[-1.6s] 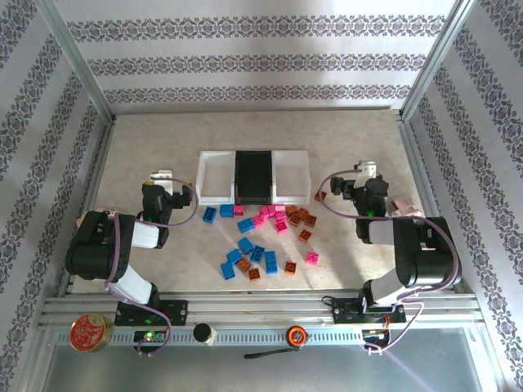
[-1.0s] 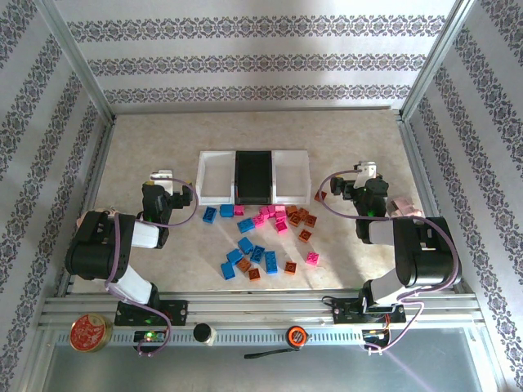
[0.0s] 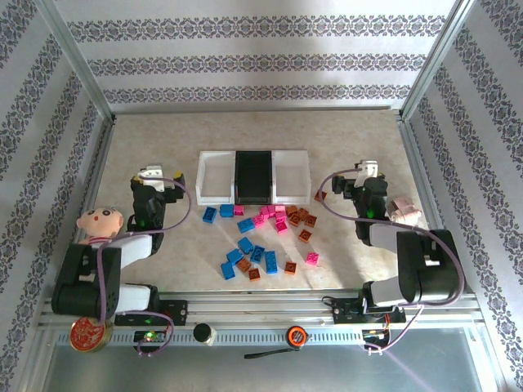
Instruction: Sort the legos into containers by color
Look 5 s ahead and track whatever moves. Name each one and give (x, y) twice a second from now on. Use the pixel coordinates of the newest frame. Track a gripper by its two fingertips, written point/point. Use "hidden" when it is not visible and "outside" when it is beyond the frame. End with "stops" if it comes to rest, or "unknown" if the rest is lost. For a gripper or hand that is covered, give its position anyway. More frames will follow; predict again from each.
robot's left gripper: (146, 175)/(176, 174) (132, 170)/(156, 155) (146, 170)/(163, 157) (196, 175)/(214, 170) (199, 183)/(218, 178) (199, 185)/(220, 179) (199, 190)/(222, 184) (191, 190)/(212, 184) (196, 193)/(216, 186) stops
robot's right gripper: (340, 172)/(368, 173) (358, 157)/(386, 170) (346, 161)/(368, 174) (303, 188)/(328, 191) (303, 174)/(318, 176) (304, 164)/(320, 167) (326, 180)/(345, 187) (315, 184)/(335, 190) (305, 174)/(319, 178) (303, 173)/(307, 174) (302, 166)/(304, 167)

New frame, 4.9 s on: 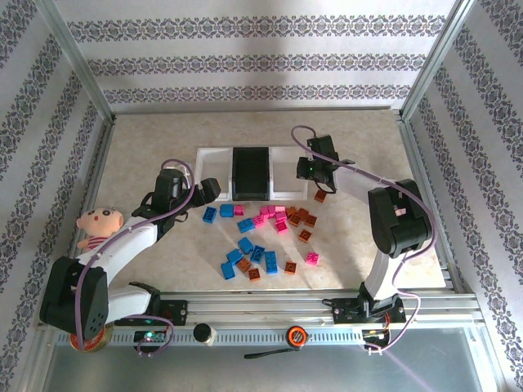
orange lego brick: (320, 196) (320, 196) (320, 196) hidden hidden hidden (288, 174) (293, 171) stops
robot's left gripper: (196, 192)/(216, 185) (195, 191)/(218, 185) (195, 193)/(217, 186) (193, 193)/(216, 186) (192, 197)/(215, 190) (190, 200)/(212, 192) (191, 207)/(213, 200) (196, 217)/(218, 216) (196, 217)/(212, 217) (207, 215)/(215, 215) (211, 170)/(219, 169)
robot's right gripper: (302, 168)/(304, 169) (300, 163)/(316, 165) (317, 183)/(336, 190) (317, 191)/(331, 197) (321, 194)/(327, 197) (287, 167)/(294, 168) (279, 162)/(297, 163) (286, 175)/(304, 176) (288, 174)/(306, 175) (290, 180)/(308, 181) (294, 187)/(312, 189)

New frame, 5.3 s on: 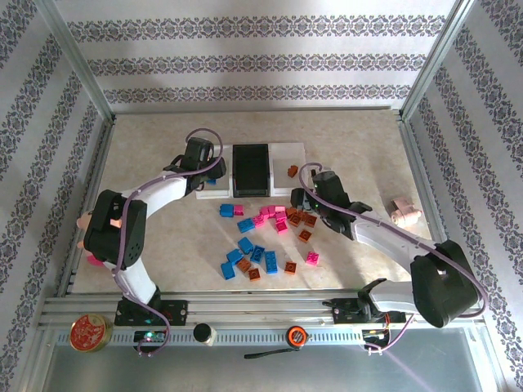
pink lego brick: (312, 258) (312, 258) hidden hidden hidden hidden hidden hidden (257, 167) stops
robot's left gripper: (206, 168)/(220, 166) (206, 160)/(232, 156) (197, 196)/(220, 192) (197, 200)/(220, 195) (196, 199)/(219, 194) (193, 198)/(216, 193) (191, 206)/(214, 201) (191, 209)/(215, 204) (193, 210)/(216, 205) stops
robot's right gripper: (296, 194)/(314, 196) (303, 206)/(321, 208) (304, 245)/(323, 246) (305, 259)/(321, 258) (309, 258)/(318, 257) (266, 196)/(274, 194) (247, 166)/(259, 164) (252, 172)/(271, 169) (285, 241)/(303, 235) (284, 270)/(302, 262) (286, 267)/(297, 263)

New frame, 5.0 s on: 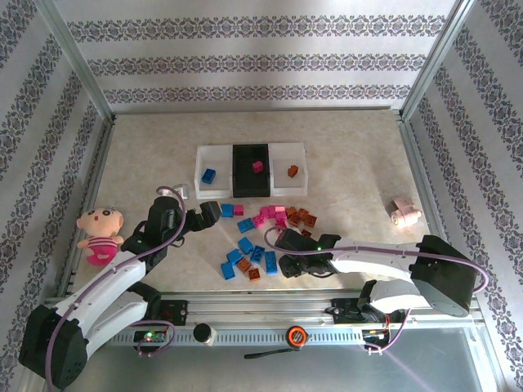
blue lego brick: (227, 270) (227, 270) (227, 270) (227, 270) (227, 270) hidden hidden hidden hidden hidden (219, 180)
robot's left gripper: (195, 211)/(218, 206) (195, 211)/(218, 206) (194, 211)/(217, 207) (197, 211)/(221, 207) (225, 233)/(247, 242) (218, 258)/(239, 268) (219, 269)/(234, 277) (221, 262)/(233, 267) (215, 184)/(227, 183) (211, 165)/(223, 163) (208, 159)/(233, 155)
robot's right gripper: (286, 267)/(297, 263) (289, 227)/(299, 225) (282, 169)/(291, 168) (278, 162)/(296, 162) (286, 187)/(304, 186) (290, 193)/(308, 193) (291, 190)/(310, 190) (292, 190)/(311, 190) (294, 193)/(312, 193) (294, 207)/(312, 206) (293, 211)/(312, 210)

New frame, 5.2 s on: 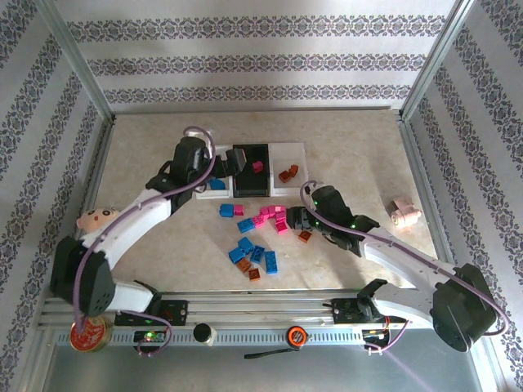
long blue lego brick: (270, 262) (270, 262) (270, 262) hidden hidden (214, 171) stops
robot's left gripper: (214, 159)/(241, 156) (223, 210)/(245, 211) (211, 216)/(234, 216) (203, 219)/(228, 218) (182, 215)/(208, 213) (181, 221)/(207, 218) (183, 224)/(209, 221) (193, 225)/(219, 223) (197, 225)/(223, 223) stops
robot's right gripper: (290, 214)/(308, 212) (281, 247)/(299, 241) (264, 270)/(281, 257) (273, 263)/(281, 258) (259, 228)/(265, 224) (215, 172)/(221, 170) (208, 166)/(224, 161) (256, 201)/(274, 196) (301, 233)/(322, 232) (295, 232)/(313, 232) (302, 236)/(310, 236)

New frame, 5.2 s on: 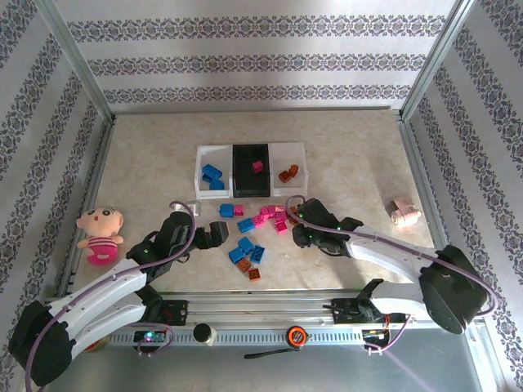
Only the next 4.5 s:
blue lego brick: (236, 255) (236, 255) (236, 255) (236, 255) hidden hidden hidden hidden hidden (223, 165)
robot's left gripper: (200, 228)/(225, 227) (206, 226)/(230, 226) (206, 224)/(230, 224) (231, 237)/(252, 245) (225, 248)/(242, 256) (227, 248)/(243, 256) (221, 248)/(236, 254) (224, 238)/(232, 241) (210, 175)/(218, 175) (214, 157)/(223, 156)
robot's right gripper: (298, 234)/(305, 233) (281, 173)/(288, 172) (276, 163)/(292, 164) (280, 176)/(297, 176) (286, 188)/(304, 189) (287, 187)/(305, 187) (287, 187)/(304, 187) (287, 188)/(305, 188) (289, 192)/(306, 193) (272, 228)/(288, 222)

